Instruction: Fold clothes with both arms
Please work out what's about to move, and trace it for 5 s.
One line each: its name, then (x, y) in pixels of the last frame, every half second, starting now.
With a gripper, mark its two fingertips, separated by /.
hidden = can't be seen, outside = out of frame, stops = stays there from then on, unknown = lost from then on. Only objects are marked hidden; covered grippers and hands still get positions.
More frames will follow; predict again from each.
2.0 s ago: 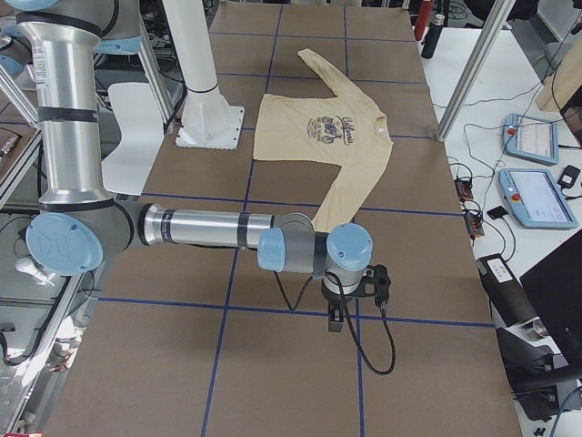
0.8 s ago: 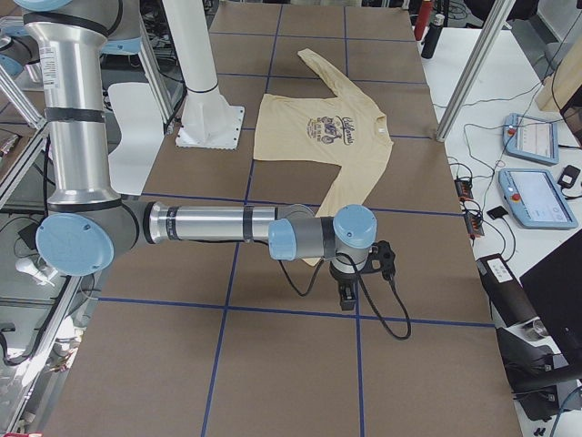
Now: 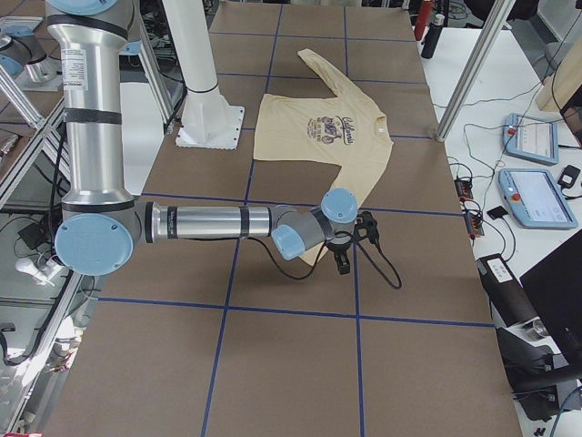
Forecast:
robot's right gripper: (333, 242)/(341, 268) (317, 240)/(322, 264) (310, 246)/(315, 270) (309, 246)/(315, 269) (310, 247)/(316, 269) (308, 247)/(314, 269) (307, 250)/(311, 268) (309, 252)/(311, 259) (315, 244)/(315, 244) (329, 207)/(329, 207) (350, 147)/(350, 148)

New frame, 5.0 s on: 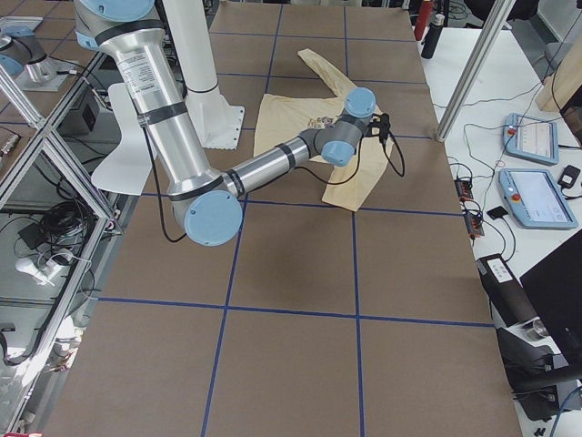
robot's left gripper: outside/(345, 1) outside/(344, 1) outside/(344, 3) outside/(344, 3) outside/(345, 3) outside/(346, 3) outside/(347, 3) outside/(349, 3) (343, 11)/(343, 16) (325, 30)/(327, 36) (311, 39)/(313, 45)
robot's right gripper: (351, 143)/(351, 143) (361, 96)/(361, 96) (362, 71)/(362, 72) (360, 82)/(360, 83) (359, 89)/(359, 89) (357, 84)/(358, 86) (357, 74)/(357, 89) (353, 77)/(352, 94) (341, 97)/(340, 114) (323, 128)/(325, 144) (313, 139)/(317, 155)

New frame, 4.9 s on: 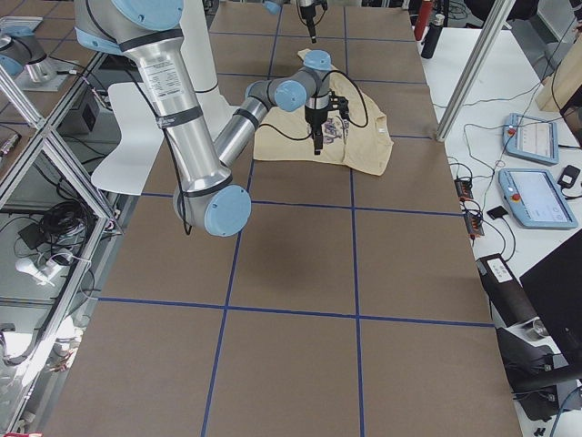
robot's left gripper: (312, 37)/(314, 44) (307, 45)/(308, 52) (305, 47)/(307, 55) (306, 51)/(306, 55) (306, 52)/(306, 52) (303, 51)/(303, 51) (321, 46)/(321, 46) (348, 49)/(348, 49) (351, 82)/(351, 82) (349, 115)/(350, 115) (344, 131)/(345, 131)
robot's right gripper: (314, 138)/(317, 154) (313, 139)/(316, 156) (313, 139)/(316, 156) (313, 139)/(316, 155) (314, 139)/(317, 155) (312, 145)/(314, 162) (308, 154)/(310, 170) (305, 158)/(307, 175) (305, 161)/(306, 178) stops

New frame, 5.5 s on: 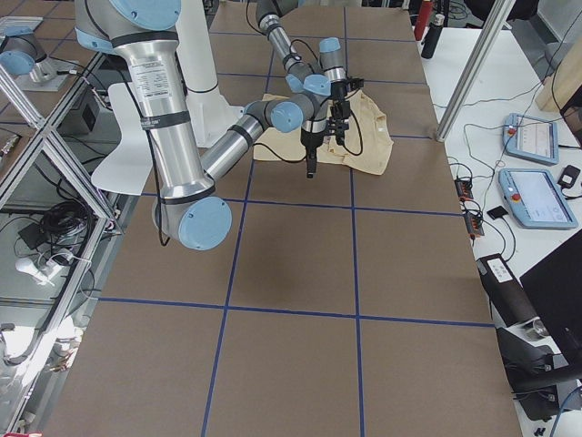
robot's left gripper: (341, 132)/(346, 131) (332, 117)/(339, 116) (320, 88)/(327, 88) (309, 72)/(314, 72) (307, 70)/(312, 72) (307, 70)/(312, 72) (307, 69)/(312, 72) (307, 70)/(312, 72) (307, 70)/(312, 72) (305, 70)/(310, 73) (286, 82)/(290, 88)
robot's right gripper: (308, 160)/(310, 177) (306, 154)/(307, 171) (291, 144)/(290, 162) (270, 140)/(268, 157) (261, 144)/(259, 160) (259, 147)/(257, 161) (258, 151)/(257, 162) (258, 154)/(257, 164) (255, 157)/(255, 157) (257, 152)/(257, 152) (259, 151)/(259, 151)

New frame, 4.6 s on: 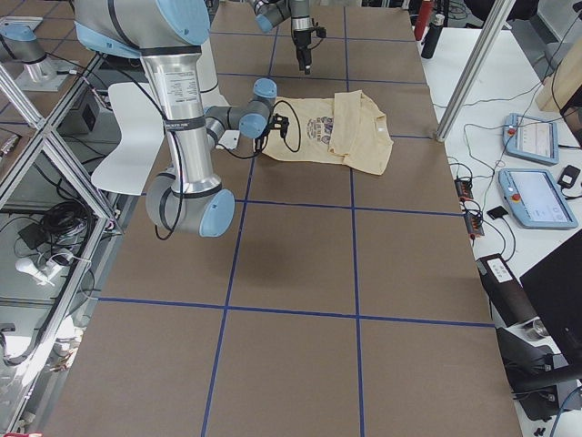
robot's left gripper: (302, 72)/(307, 75) (280, 85)/(284, 91) (265, 91)/(268, 98) (261, 94)/(264, 101) (261, 97)/(263, 101) (263, 99)/(263, 99) (264, 96)/(264, 96) (259, 92)/(259, 92) (242, 89)/(242, 89) (254, 82)/(254, 82) (292, 72)/(292, 72)
robot's right gripper: (258, 151)/(258, 152) (260, 150)/(259, 151) (261, 150)/(261, 151) (262, 150)/(262, 151) (263, 151)/(263, 151) (263, 152)/(263, 152) (262, 151)/(262, 151) (254, 155)/(254, 155) (239, 152)/(239, 152) (261, 141)/(261, 142) (292, 134)/(292, 135)

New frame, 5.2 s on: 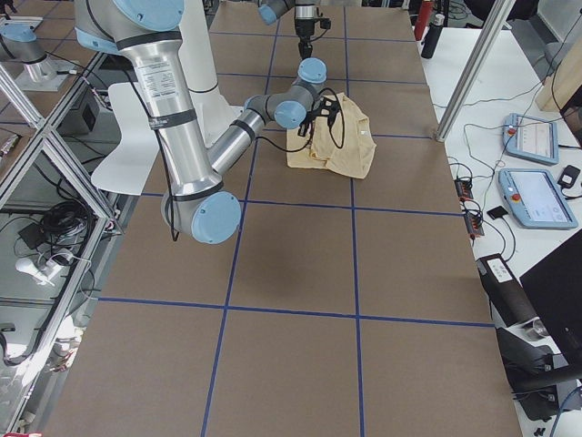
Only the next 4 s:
yellow long-sleeve shirt: (328, 130) (333, 132) (338, 133) stops
robot's left gripper: (305, 70)/(305, 70) (329, 66)/(329, 66) (346, 78)/(346, 78) (355, 90)/(355, 90) (360, 94)/(360, 94) (361, 95)/(361, 95) (363, 95)/(363, 95) (363, 94)/(363, 94) (358, 85)/(364, 89)
robot's right gripper: (303, 134)/(303, 135) (335, 131)/(335, 131) (353, 138)/(353, 138) (361, 144)/(361, 144) (368, 153)/(368, 153) (368, 158)/(368, 158) (368, 156)/(368, 157) (368, 154)/(367, 156) (369, 147)/(366, 161)

